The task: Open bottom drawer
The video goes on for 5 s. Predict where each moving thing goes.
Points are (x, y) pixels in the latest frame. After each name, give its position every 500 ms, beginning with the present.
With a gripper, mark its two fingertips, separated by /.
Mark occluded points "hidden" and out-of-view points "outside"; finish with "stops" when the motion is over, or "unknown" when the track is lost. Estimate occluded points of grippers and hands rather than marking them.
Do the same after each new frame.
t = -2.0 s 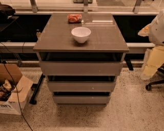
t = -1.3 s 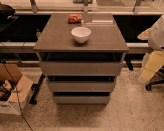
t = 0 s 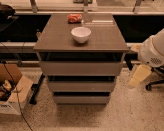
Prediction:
robot gripper with yellow fingers: (128, 87)/(131, 49) (117, 94)/(125, 59) (112, 98)/(121, 66) (109, 101)/(118, 73) (105, 102)/(116, 76) (100, 102)/(112, 78) (97, 103)/(109, 82) (96, 105)/(108, 86) (96, 106)/(107, 90) (95, 106)/(106, 91) (92, 108)/(104, 93)

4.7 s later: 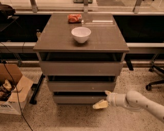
robot gripper with yellow fingers: (94, 107)/(105, 92) (91, 109)/(104, 94) (90, 108)/(103, 94) (90, 107)/(103, 94) (90, 105)/(103, 94) (90, 103)/(102, 93) (88, 102)/(100, 93) (88, 102)/(99, 94) (90, 100)/(99, 94) (89, 102)/(98, 96) (89, 105)/(97, 99)

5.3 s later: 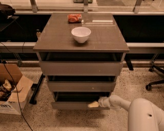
gray bottom drawer: (81, 102) (81, 102) (81, 102) (81, 103) (81, 105) (81, 105) (81, 104) (81, 105) (81, 108) (81, 110) (81, 112)
robot gripper with yellow fingers: (88, 106)/(99, 97) (88, 108)/(99, 97) (90, 111)/(97, 100) (93, 111)/(97, 102) (95, 113)/(96, 107) (94, 114)/(96, 106) (92, 117)/(97, 102) (93, 122)/(97, 106) (93, 123)/(97, 112) (94, 126)/(97, 117) (93, 130)/(96, 121)

